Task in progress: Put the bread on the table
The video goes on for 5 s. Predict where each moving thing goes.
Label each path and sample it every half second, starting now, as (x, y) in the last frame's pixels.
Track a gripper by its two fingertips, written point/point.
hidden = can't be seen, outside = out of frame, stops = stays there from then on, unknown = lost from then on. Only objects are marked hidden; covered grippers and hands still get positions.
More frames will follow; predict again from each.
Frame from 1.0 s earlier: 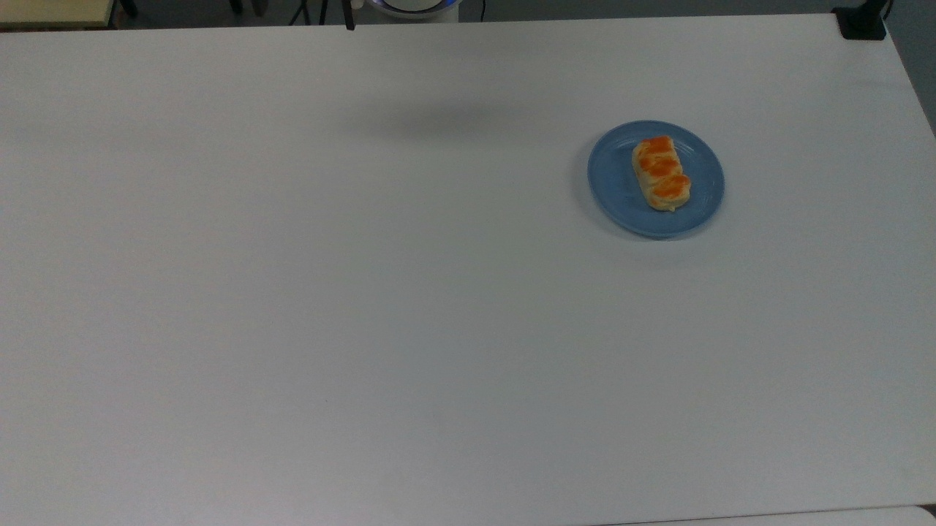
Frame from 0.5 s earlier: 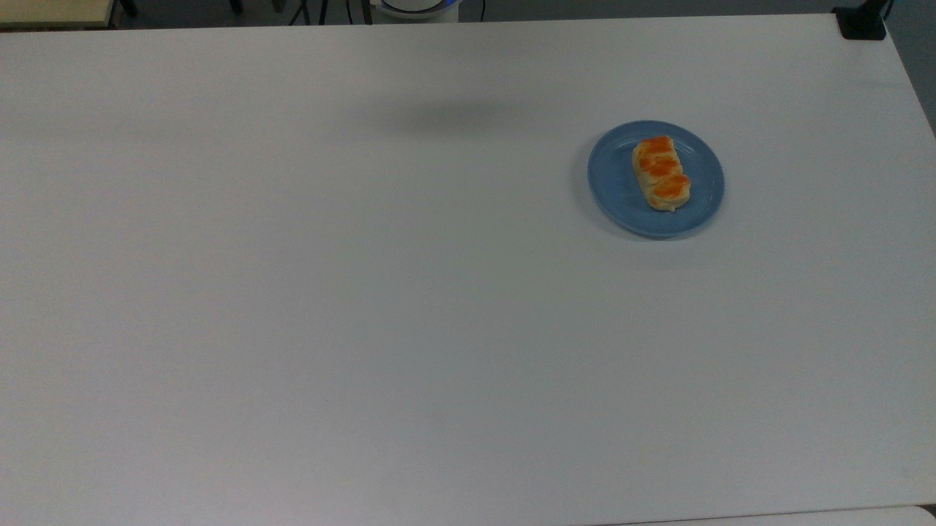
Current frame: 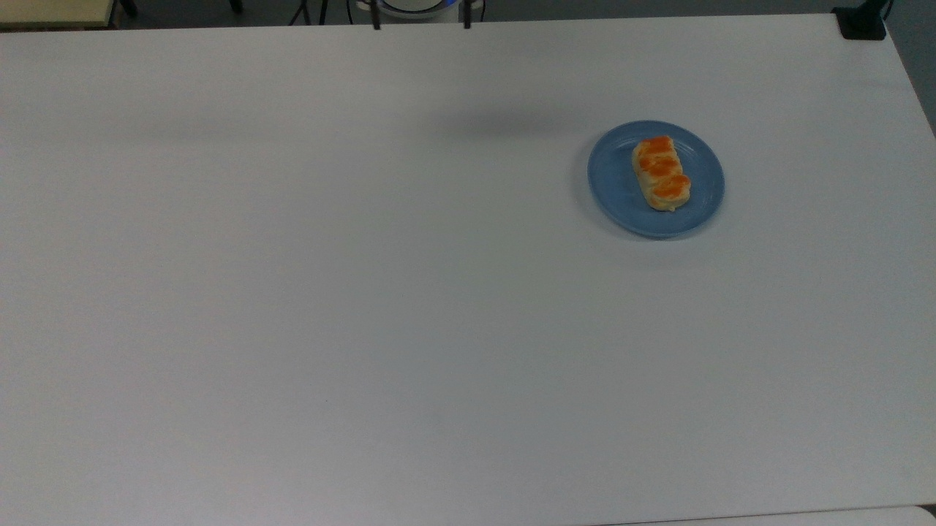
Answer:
golden bread roll: (661, 172) (661, 172) (661, 172) (660, 173) (647, 170) (561, 144) (314, 165) (195, 189) (191, 212) stops
gripper: (381, 22)/(464, 22) (540, 103)/(611, 86) (630, 145)/(694, 130) (636, 167)/(694, 157) (646, 184)/(676, 181) (562, 145)/(590, 144) (287, 160)/(316, 161) (185, 195)/(212, 196) (172, 217)/(212, 218) (134, 158)/(201, 174) (210, 28)/(286, 49)

